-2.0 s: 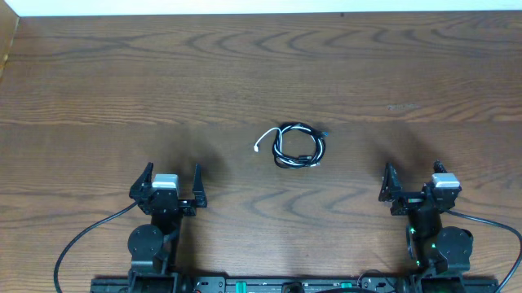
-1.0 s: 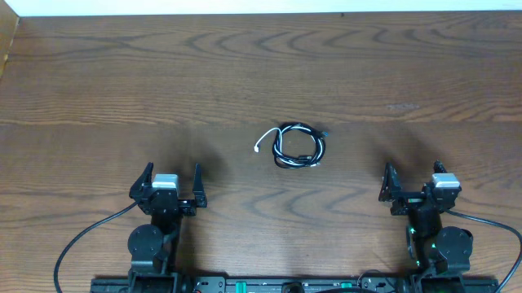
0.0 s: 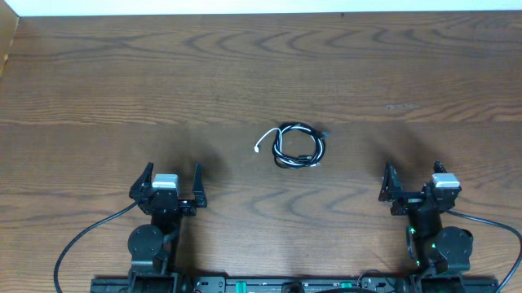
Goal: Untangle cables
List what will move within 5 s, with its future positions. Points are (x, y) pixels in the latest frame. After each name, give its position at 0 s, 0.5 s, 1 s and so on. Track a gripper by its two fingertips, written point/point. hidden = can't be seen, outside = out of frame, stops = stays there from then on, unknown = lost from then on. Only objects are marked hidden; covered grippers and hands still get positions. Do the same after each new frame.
black cable: (299, 146) (299, 146) (299, 146) (299, 146) (299, 146) (299, 146) (299, 146) (299, 146) (300, 146) (309, 149) (317, 156)
white cable: (294, 146) (294, 146) (294, 146) (294, 146) (294, 146) (294, 146) (294, 146) (294, 146) (299, 146) (308, 151) (316, 156)
robot's left gripper: (154, 164)/(197, 167) (154, 164)/(198, 167) (159, 155)/(204, 163) (173, 129)/(216, 141) (202, 102)/(242, 116) (209, 107)/(247, 115) (262, 136)/(289, 141) (283, 165)/(304, 159) (289, 165)/(297, 159) (292, 149)/(293, 148) (299, 125)/(301, 125)
robot's right gripper: (388, 163)/(433, 162) (388, 163)/(432, 162) (386, 165)/(431, 163) (388, 152)/(435, 149) (373, 139)/(415, 134) (360, 148)/(393, 141) (372, 153)/(401, 162) (382, 151)/(413, 165) (378, 154)/(410, 168) (360, 137)/(389, 145) (351, 127)/(372, 137)

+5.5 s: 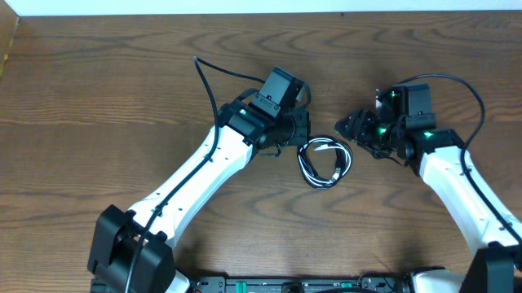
black cable: (325, 162) (325, 162) (326, 165) (323, 161) (315, 150) (329, 126) (310, 111) (316, 109) (324, 108) (331, 114) (326, 112)
white cable: (325, 161) (325, 161) (326, 164) (324, 161) (315, 151) (329, 132) (313, 113) (319, 113) (327, 114) (333, 121) (326, 114)
robot's left gripper: (303, 131)/(305, 131) (296, 147)/(309, 147) (301, 166)/(308, 166) (306, 149)/(308, 149) (314, 133)/(315, 133) (326, 115)/(327, 115) (315, 103)/(316, 102) (314, 101)/(314, 100) (299, 95)/(299, 94) (307, 114)/(308, 114) (316, 119)/(317, 119)
robot's right gripper: (337, 125)/(354, 136) (355, 130)/(372, 142) (361, 135)/(381, 148) (347, 136)/(366, 144) (337, 141)/(357, 145) (328, 133)/(343, 135) (322, 128)/(334, 131) (301, 121)/(318, 126) (330, 119)/(330, 119) (333, 121)/(333, 121) (323, 118)/(323, 118)

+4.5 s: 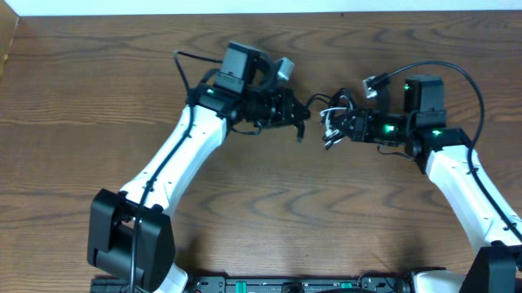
black cable: (331, 115) (325, 112) (321, 114) (319, 108) (321, 117) (341, 121) (347, 118) (349, 115) (332, 128) (327, 139) (329, 146)
white cable: (334, 121) (325, 114) (321, 114) (321, 108) (325, 118) (345, 128) (351, 123) (353, 117) (335, 127) (330, 138) (332, 146)
robot's left gripper: (309, 115)/(311, 115) (316, 118)/(318, 118) (326, 101)/(327, 101) (312, 103)/(341, 99) (271, 117)/(303, 110) (284, 122)/(313, 127) (325, 115)/(343, 139) (342, 117)/(351, 131) (333, 121)/(334, 122) (326, 130)/(327, 130) (334, 136)/(334, 136)
robot's right gripper: (331, 122)/(331, 122) (323, 118)/(323, 118) (314, 122)/(314, 122) (315, 116)/(315, 116) (328, 118)/(328, 118) (343, 121)/(343, 121) (353, 113)/(353, 113) (349, 110)/(349, 110) (349, 99)/(359, 116) (351, 114)/(369, 125) (336, 130)/(351, 133)

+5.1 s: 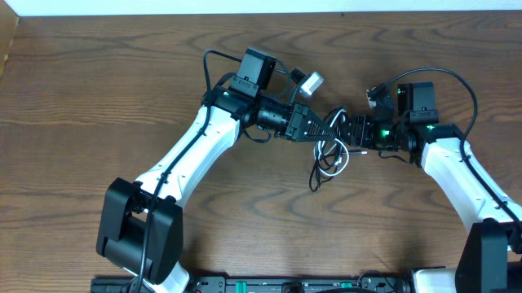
black cable: (329, 147) (331, 150) (327, 160) (312, 171) (326, 145) (326, 146) (325, 144) (317, 136) (305, 127) (293, 119) (288, 121)
white cable: (332, 147) (338, 147) (336, 152) (311, 157) (324, 132) (328, 136) (328, 138) (317, 133) (306, 125) (294, 116) (288, 117)
robot's left gripper: (334, 136)/(335, 136) (335, 139)/(335, 139) (321, 166)/(322, 165) (318, 158)/(319, 158) (331, 128)/(332, 128) (331, 126)/(332, 126) (313, 114)/(314, 114) (304, 107)/(304, 107) (260, 91)/(261, 91) (285, 87)/(286, 87) (289, 90)/(289, 90)
robot's right gripper: (337, 130)/(351, 133) (352, 110)/(357, 112) (400, 96)/(401, 97) (393, 113)/(402, 121) (336, 138)/(344, 143) (329, 148)/(333, 150) (365, 161)/(371, 165) (394, 169)/(402, 173) (432, 144)/(444, 151) (327, 107)/(338, 108) (290, 101)/(304, 104)

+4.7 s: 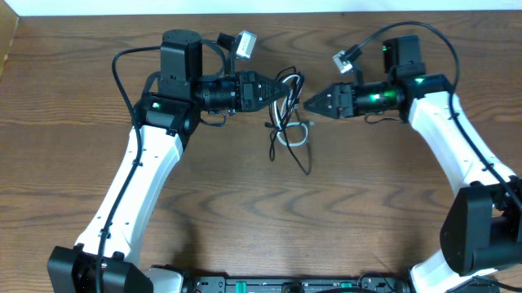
black cable: (287, 116) (289, 126) (313, 123) (311, 131) (303, 144) (308, 153) (312, 153) (316, 156) stops
white cable: (289, 112) (288, 121) (320, 122) (336, 122) (335, 121) (339, 116) (343, 122) (335, 132) (327, 140) (316, 145) (308, 148)
robot's left gripper: (287, 89)/(288, 89) (293, 92)/(294, 92) (285, 83)/(286, 83) (254, 104)/(255, 103) (255, 116)/(283, 115) (295, 109)/(322, 117) (319, 112)/(338, 121) (314, 129)/(332, 136) (307, 139)/(308, 140) (304, 110)/(305, 110) (253, 113)/(254, 113)
robot's right gripper: (303, 105)/(314, 105) (286, 107)/(293, 109) (348, 136)/(350, 137) (368, 133)/(368, 133) (352, 115)/(352, 115) (360, 93)/(360, 93) (359, 97)/(359, 97) (382, 66)/(384, 66) (400, 57)/(427, 59) (375, 87)/(405, 95) (308, 129)/(331, 125)

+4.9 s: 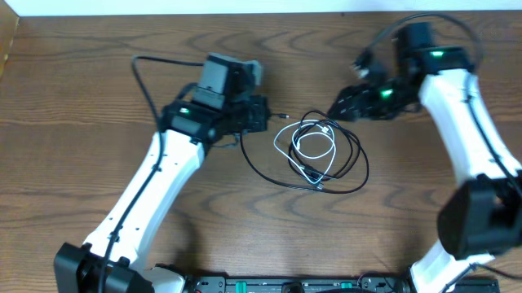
black cable: (317, 155) (315, 155) (313, 155) (303, 155) (301, 156) (302, 156) (302, 156) (302, 156) (302, 156) (303, 155) (290, 145)
white cable: (309, 147) (306, 148) (303, 149) (323, 83) (403, 43) (457, 48) (488, 63) (480, 77) stops
robot's left gripper: (268, 113)/(269, 113) (221, 109)/(223, 109) (214, 109)/(216, 109) (214, 113)/(216, 113) (214, 114)/(216, 113) (214, 114)/(216, 114) (231, 115)/(233, 115) (252, 119)/(257, 119) (283, 132)/(297, 135) (283, 132)/(292, 135) (286, 109)/(287, 110)
robot's right gripper: (327, 116)/(352, 116) (274, 164)/(285, 158) (268, 155)/(268, 155) (336, 15)/(336, 15) outside outside outside outside (481, 29)/(510, 57) (469, 30)/(500, 55) (454, 32)/(485, 52)

